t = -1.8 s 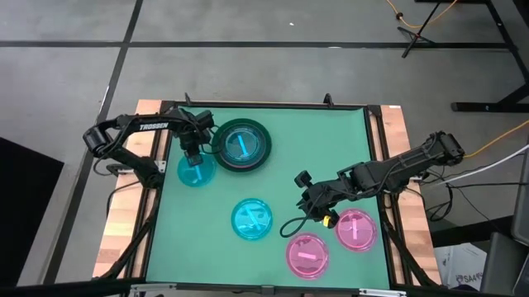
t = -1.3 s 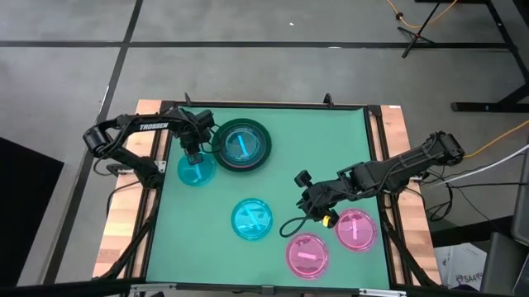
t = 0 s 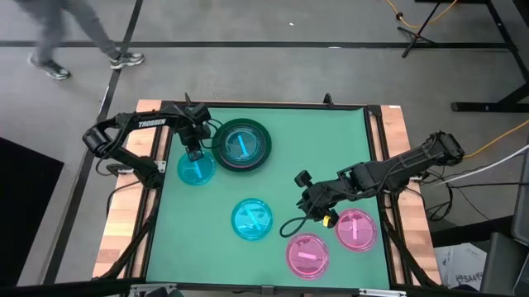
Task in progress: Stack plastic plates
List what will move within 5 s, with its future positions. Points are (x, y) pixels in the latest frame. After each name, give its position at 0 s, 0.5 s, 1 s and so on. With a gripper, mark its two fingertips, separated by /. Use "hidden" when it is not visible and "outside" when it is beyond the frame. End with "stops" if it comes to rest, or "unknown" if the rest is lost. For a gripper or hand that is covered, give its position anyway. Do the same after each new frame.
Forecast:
translucent blue plastic plate: (196, 168) (197, 168) (197, 167) (200, 181) (203, 194) (219, 169) (236, 145) (245, 133) (244, 139) (242, 142) (242, 144)
robot's left gripper: (196, 149)/(197, 151) (193, 152)/(194, 155) (194, 153)/(194, 153) (199, 164)/(199, 164) (204, 175)/(204, 175) (224, 171)/(224, 171) (238, 139)/(238, 139) (230, 120)/(230, 120) (228, 131)/(228, 131) stops

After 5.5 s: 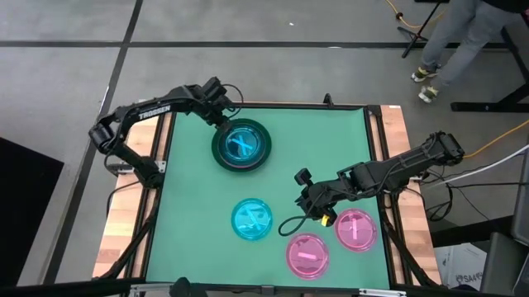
translucent pink plastic plate: (355, 230) (355, 230) (355, 230) (355, 230) (355, 230) (355, 230) (355, 230) (355, 230) (348, 225) (329, 217) (310, 208)
robot's left gripper: (225, 125)/(228, 127) (235, 140)/(237, 143) (243, 158)/(243, 163) (243, 159)/(244, 163) (243, 159)/(244, 163) (244, 158)/(245, 163) (243, 159)/(245, 163) (244, 159)/(245, 163) (244, 159)/(245, 163) (244, 158)/(245, 163) (251, 155)/(252, 160)
robot's right gripper: (297, 203)/(296, 201) (306, 204)/(302, 197) (335, 207)/(330, 202) (349, 213)/(344, 208) (349, 213)/(344, 209) (346, 215)/(342, 210) (346, 215)/(341, 210) (344, 216)/(341, 212) (342, 213)/(342, 213) (329, 212)/(328, 212) (308, 189)/(308, 189)

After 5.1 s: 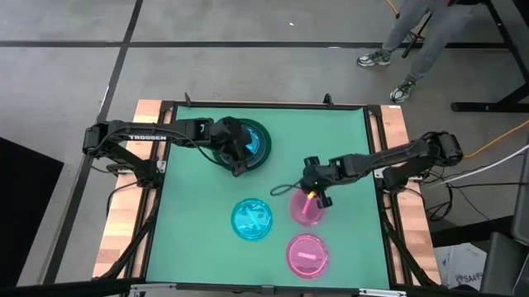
translucent pink plastic plate: (308, 207) (289, 186) (276, 169) (273, 161) (273, 158) (273, 157) (271, 156) (270, 155) stops
robot's left gripper: (253, 155)/(254, 159) (257, 151)/(258, 155) (259, 152)/(260, 156) (262, 151)/(263, 155) (263, 144)/(264, 149) (262, 143)/(264, 147) (261, 141)/(263, 146) (258, 141)/(259, 146) stops
robot's right gripper: (305, 186)/(305, 186) (293, 165)/(293, 165) (284, 155)/(284, 155) (287, 146)/(287, 146) (287, 145)/(287, 145) (286, 145)/(286, 145) (286, 145)/(286, 145) (283, 143)/(283, 143) stops

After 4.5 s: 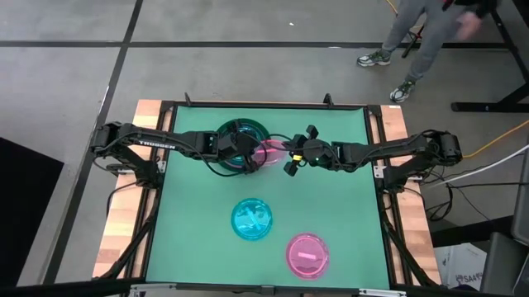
translucent pink plastic plate: (269, 153) (269, 152) (264, 150) (255, 147) (249, 145) (244, 142) (241, 141) (242, 143) stops
robot's left gripper: (258, 142)/(258, 143) (258, 142)/(258, 143) (257, 144)/(257, 144) (240, 130)/(240, 130) (233, 126)/(233, 126) (233, 129)/(233, 130) (231, 128)/(233, 129) (233, 131)/(236, 133) (233, 127)/(236, 129) (225, 115)/(228, 118) (222, 127)/(225, 130)
robot's right gripper: (283, 143)/(283, 143) (282, 144)/(284, 142) (291, 138)/(293, 135) (294, 146)/(295, 143) (292, 150)/(293, 147) (291, 152)/(292, 149) stops

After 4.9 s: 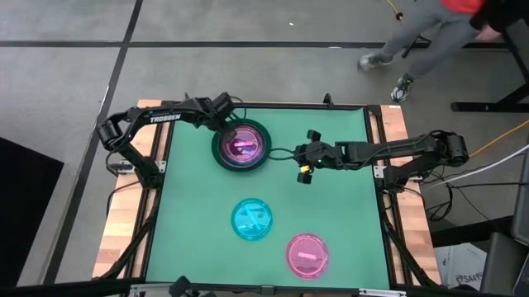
robot's left gripper: (222, 124)/(225, 128) (226, 136)/(230, 139) (237, 134)/(240, 137) (251, 168)/(252, 172) (251, 194)/(252, 198) (248, 195)/(250, 199) (237, 199)/(239, 203) (234, 204)/(237, 208) (235, 205)/(238, 209) stops
robot's right gripper: (291, 156)/(292, 153) (291, 156)/(291, 153) (291, 156)/(292, 153) (290, 160)/(291, 157) (290, 172)/(290, 169) (290, 184)/(290, 181) stops

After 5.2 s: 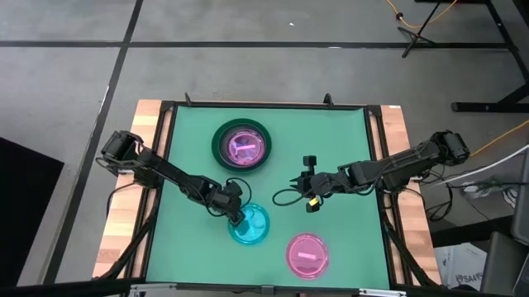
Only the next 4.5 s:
translucent blue plastic plate: (249, 224) (253, 215) (258, 197) (252, 151) (245, 141) (244, 142) stops
robot's left gripper: (237, 209)/(237, 210) (239, 206)/(239, 206) (246, 182)/(246, 182) (240, 140)/(240, 140) (230, 131)/(230, 131) (230, 132)/(230, 132) (230, 134)/(230, 134) (229, 133)/(231, 134) (228, 131)/(230, 132) (244, 153)/(246, 155)
robot's right gripper: (290, 184)/(290, 181) (290, 184)/(290, 181) (290, 184)/(290, 181) (290, 185)/(290, 181) (290, 184)/(290, 181) (290, 184)/(290, 181) (290, 185)/(290, 181) (290, 185)/(290, 181) (291, 188)/(290, 185) (292, 200)/(291, 197)

